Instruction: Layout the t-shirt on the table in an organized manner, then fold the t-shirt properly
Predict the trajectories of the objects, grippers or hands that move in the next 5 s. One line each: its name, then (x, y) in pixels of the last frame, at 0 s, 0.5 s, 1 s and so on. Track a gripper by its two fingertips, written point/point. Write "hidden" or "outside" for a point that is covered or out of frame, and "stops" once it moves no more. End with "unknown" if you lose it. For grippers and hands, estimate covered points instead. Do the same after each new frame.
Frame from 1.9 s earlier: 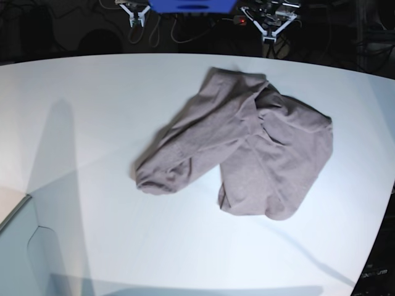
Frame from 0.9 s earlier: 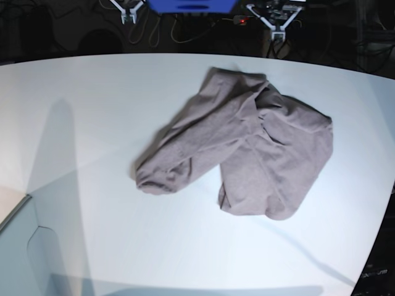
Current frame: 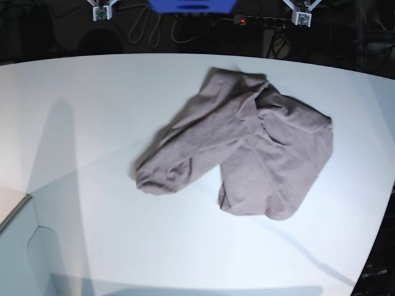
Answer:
mauve t-shirt: (247, 143) (247, 143) (247, 143) (247, 143) (247, 143) (247, 143) (247, 143) (247, 144) (241, 146) (184, 143) (186, 143)
robot's left gripper: (286, 9)/(286, 9) (316, 42)/(315, 42) (350, 112)/(350, 113) (380, 87)/(373, 90) (391, 76)/(375, 85) (389, 75)/(374, 84) (389, 75)/(374, 84) (387, 77)/(377, 83) (388, 86)/(377, 93) (378, 107)/(363, 116) (289, 123)/(263, 127)
robot's right gripper: (116, 11)/(115, 11) (100, 44)/(99, 44) (129, 103)/(128, 103) (219, 98)/(210, 102) (261, 82)/(245, 97) (258, 90)/(243, 104) (250, 102)/(244, 107) (212, 129)/(211, 130) (103, 161)/(102, 161) (34, 143)/(33, 143) (52, 131)/(51, 131)

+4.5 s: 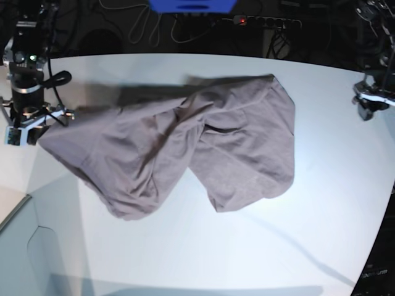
mauve t-shirt: (184, 143) (186, 143) (186, 143) (186, 143) (185, 153) (184, 164) (182, 177) (177, 180) (174, 181) stops
robot's left gripper: (378, 107)/(363, 116) (289, 123)/(263, 127) (259, 126)/(232, 126) (243, 121)/(241, 121) (255, 150)/(254, 150) (264, 276)/(264, 276) outside outside outside/(183, 295) (299, 193)/(275, 192) (290, 170)/(269, 173)
robot's right gripper: (34, 143)/(33, 143) (52, 131)/(51, 131) (56, 128)/(55, 128) (56, 130)/(55, 130) (58, 125)/(57, 125) (48, 122)/(47, 121) (48, 97)/(47, 97) (60, 84)/(59, 84) (67, 75)/(66, 74) (61, 86)/(60, 86) (68, 91)/(67, 91)

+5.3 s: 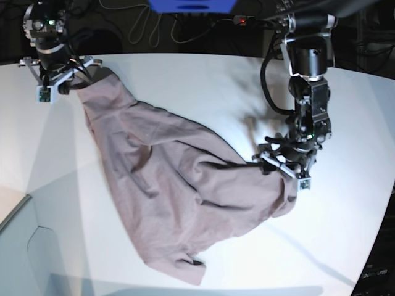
mauve t-shirt: (174, 181) (174, 181) (178, 181) (188, 182) (185, 186) (178, 183) (177, 179) (194, 173) (229, 163) (216, 176) (196, 212)
robot's left gripper: (287, 167)/(266, 170) (281, 174)/(276, 174) (321, 206)/(320, 207) outside outside (275, 200)/(262, 199) (259, 164)/(240, 166) (299, 157)/(298, 158) (359, 118)/(359, 119) (365, 123)/(364, 123) (326, 280)/(325, 280)
robot's right gripper: (67, 91)/(66, 91) (65, 86)/(64, 86) (53, 92)/(52, 92) (34, 94)/(33, 94) (38, 93)/(37, 92) (38, 95)/(37, 95) (42, 94)/(41, 94) (40, 104)/(39, 104) (68, 108)/(67, 109) (79, 131)/(78, 131) (40, 254)/(39, 254)

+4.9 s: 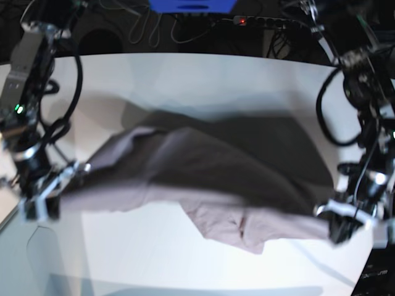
mauve t-shirt: (207, 185) (189, 224) (191, 210) (193, 195) (193, 180) (192, 175) stops
robot's left gripper: (339, 235)/(338, 236) outside outside (326, 191)/(325, 191) (296, 119)/(295, 119) (318, 121)/(304, 125) (329, 105)/(318, 112) (307, 126)/(300, 132) (306, 160)/(306, 160) (336, 127)/(323, 137) (320, 119)/(310, 131)
robot's right gripper: (57, 213)/(56, 213) outside outside (47, 176)/(46, 176) (62, 117)/(61, 117) (64, 114)/(49, 115) (64, 115)/(49, 116) (63, 114)/(48, 115) (57, 114)/(43, 115) stops

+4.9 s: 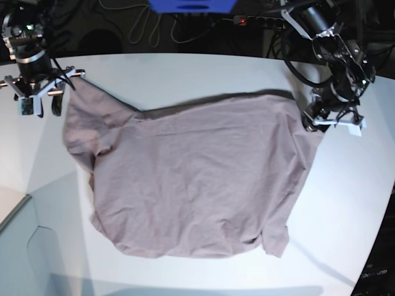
robot's left gripper: (320, 115)/(309, 127) (301, 150)/(301, 150) (335, 123)/(325, 140) (311, 129)/(311, 129) (321, 160)/(320, 160) (277, 157)/(276, 157) (276, 164)/(276, 164) (281, 162)/(270, 171) (292, 152)/(281, 161) (282, 150)/(272, 158) (278, 156)/(277, 157)

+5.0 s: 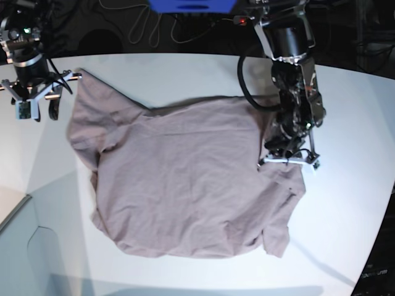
mauve t-shirt: (189, 173) (189, 173) (207, 162) (206, 162) (206, 162) (203, 165) (196, 182) (196, 219) (201, 264) (206, 280) (194, 225)
robot's left gripper: (278, 156)/(277, 157) (309, 150)/(309, 150) (346, 111)/(346, 111) (345, 109)/(344, 110) (344, 107)/(344, 107) (350, 109)/(350, 110) (346, 160)/(346, 160) (337, 284)/(336, 284) outside outside (344, 267)/(343, 267)
robot's right gripper: (55, 117)/(41, 119) (58, 117)/(43, 118) (104, 104)/(87, 109) (89, 113)/(74, 113) (104, 103)/(90, 104) (87, 99)/(86, 99) (52, 160)/(50, 160) (63, 278)/(62, 278) outside outside (92, 232)/(91, 233)

